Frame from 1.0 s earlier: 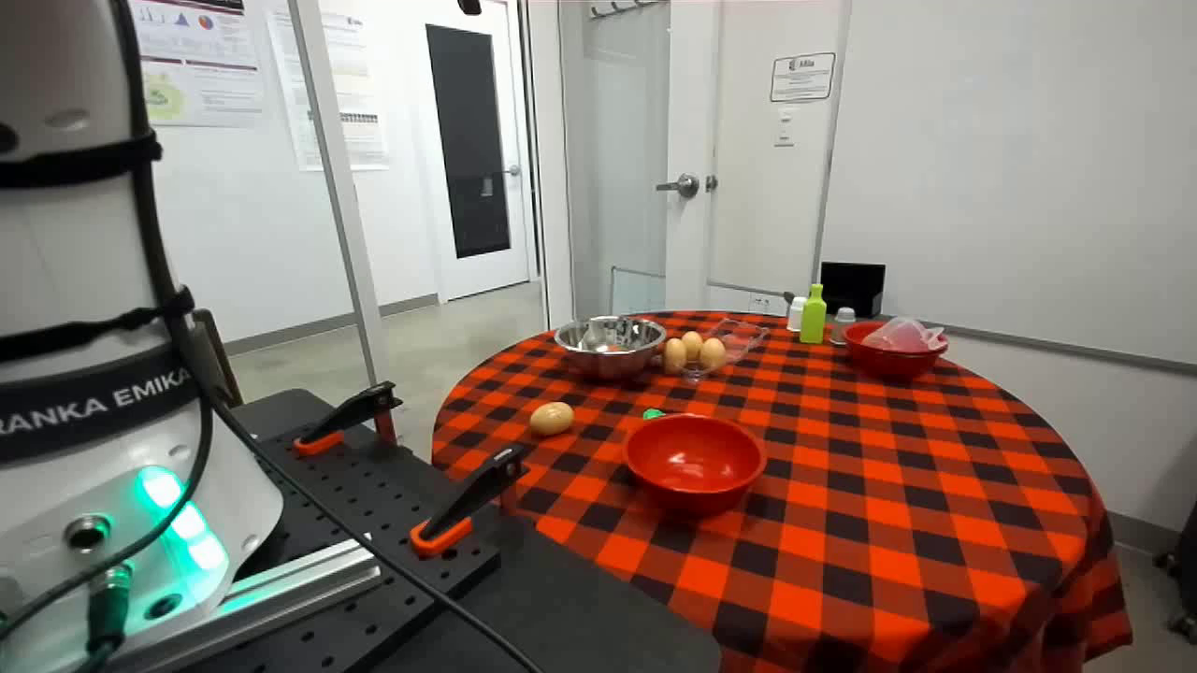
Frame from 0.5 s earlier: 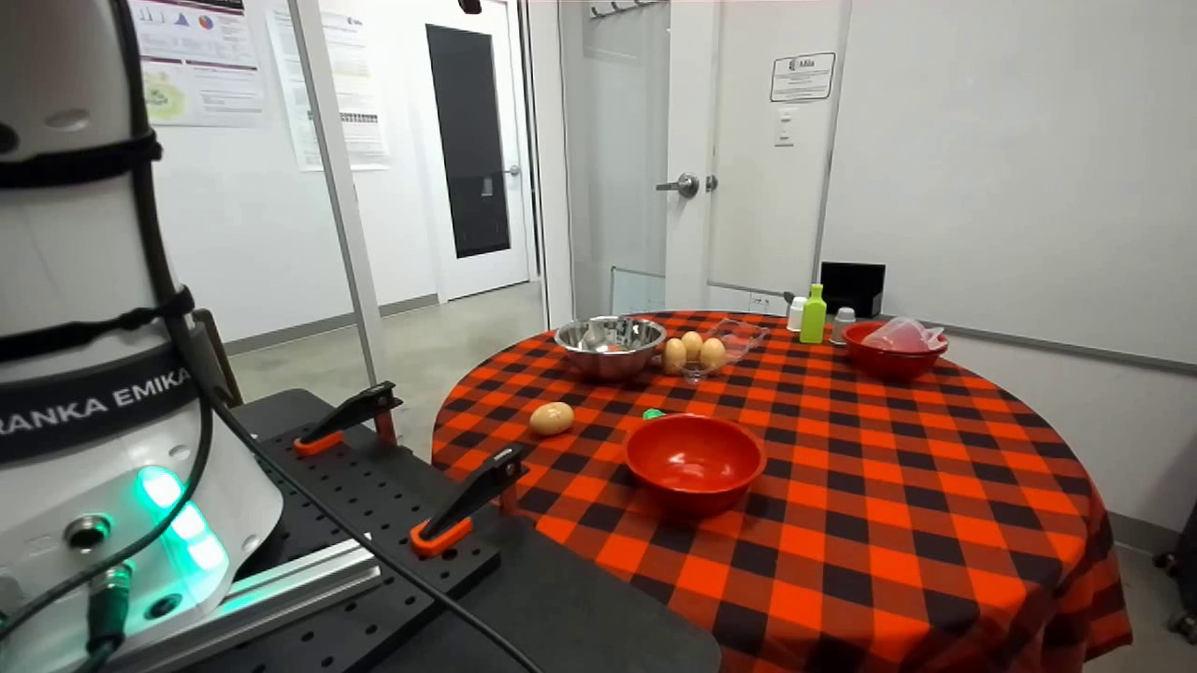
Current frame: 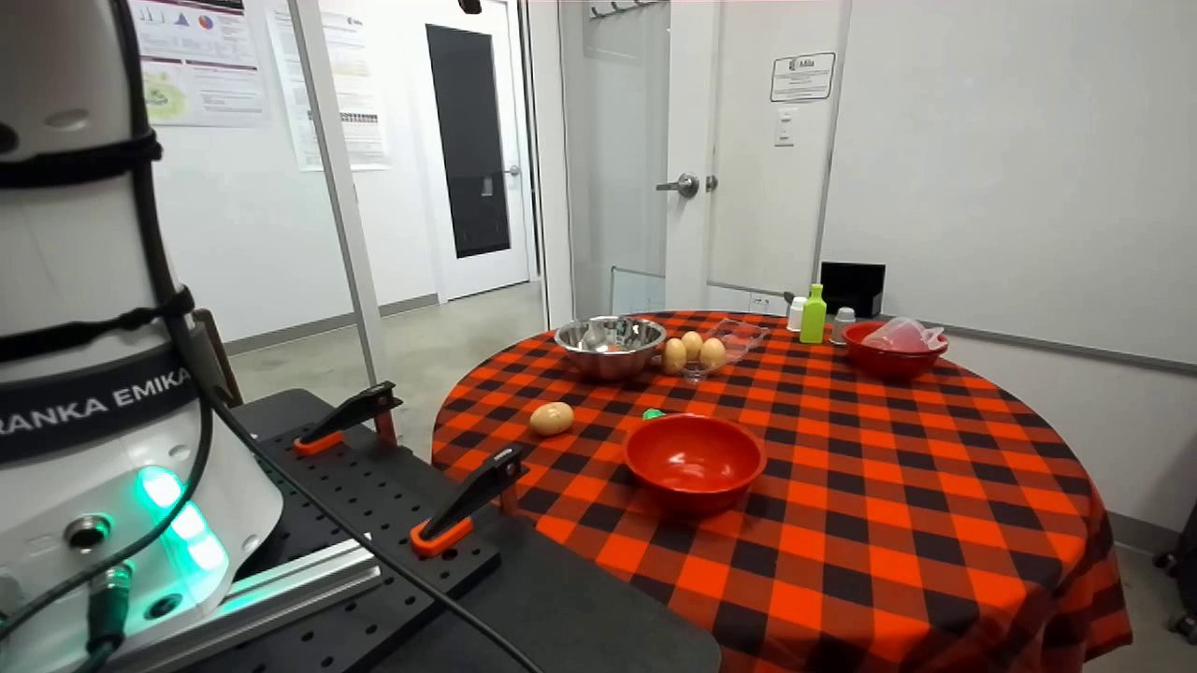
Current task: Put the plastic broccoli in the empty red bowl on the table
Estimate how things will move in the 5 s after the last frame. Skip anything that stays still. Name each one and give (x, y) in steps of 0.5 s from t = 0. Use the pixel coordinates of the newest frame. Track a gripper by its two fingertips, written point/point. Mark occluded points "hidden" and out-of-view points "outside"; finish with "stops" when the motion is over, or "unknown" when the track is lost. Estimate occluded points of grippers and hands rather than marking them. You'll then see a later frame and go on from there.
gripper: outside/(481, 13) outside/(480, 29) (539, 133)/(476, 151) (580, 240)/(512, 251) (614, 323)/(547, 325) (650, 379)/(585, 376) (675, 398)/(612, 394) (689, 411)/(626, 405) (692, 424)/(630, 417) (690, 439)/(629, 431) (684, 445)/(640, 439)

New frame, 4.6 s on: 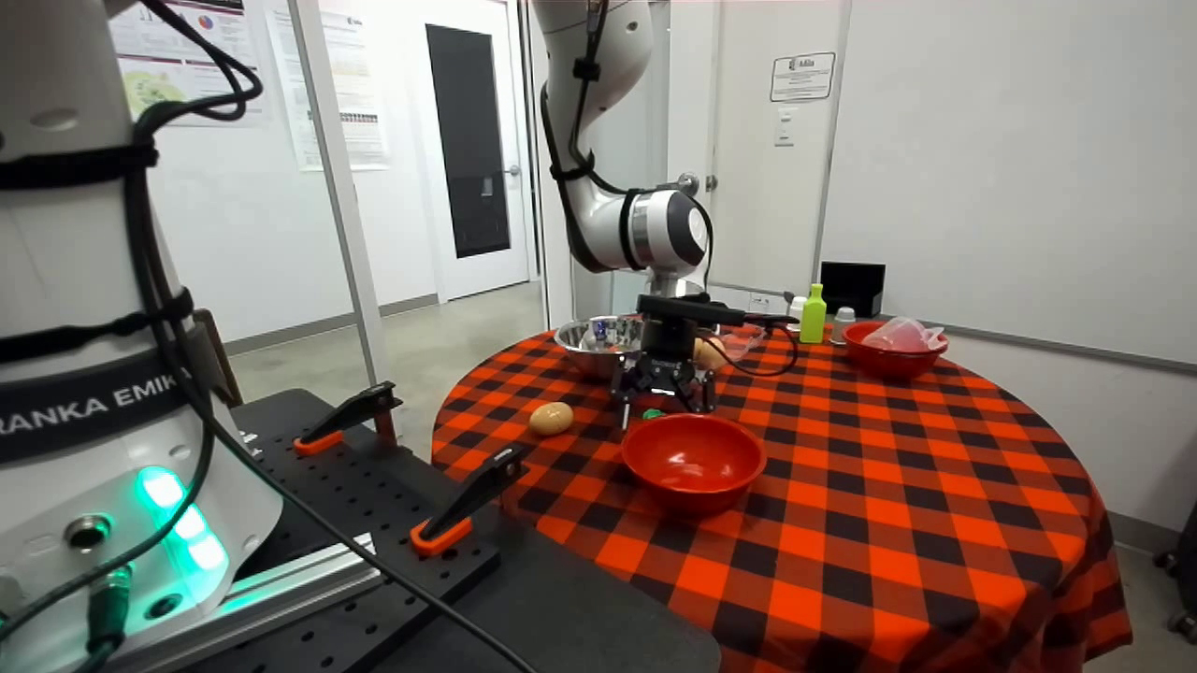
green plastic broccoli: (656, 424) (660, 422) (664, 415) (665, 375) (670, 359) (674, 390) (674, 422) (675, 440) (676, 458) stops
gripper: (689, 442)/(629, 434) (685, 445)/(641, 439) (685, 439)/(641, 433) (687, 392)/(644, 388) (695, 366)/(648, 363) (697, 413)/(648, 401) (692, 451)/(651, 431) (694, 478)/(658, 455) (701, 484)/(660, 453) (701, 486)/(657, 451) (701, 443)/(658, 411)

